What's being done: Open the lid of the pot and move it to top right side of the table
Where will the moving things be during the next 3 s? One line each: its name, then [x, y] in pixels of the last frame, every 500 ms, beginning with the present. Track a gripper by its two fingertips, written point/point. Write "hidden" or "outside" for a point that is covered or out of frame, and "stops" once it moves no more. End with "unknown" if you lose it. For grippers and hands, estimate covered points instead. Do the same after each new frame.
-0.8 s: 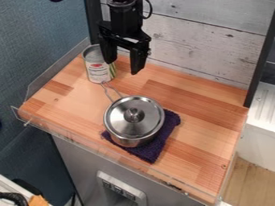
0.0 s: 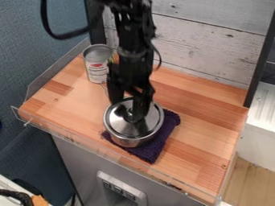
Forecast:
round steel pot lid: [134, 117] [134, 118] [138, 104] [172, 82] [189, 85] [197, 96] [202, 102]
black robot gripper: [116, 106]/[137, 121] [126, 119]/[134, 123] [133, 106]/[138, 108] [166, 84]/[172, 86] [182, 86]/[190, 89] [189, 95]/[200, 100] [194, 101]/[207, 106]

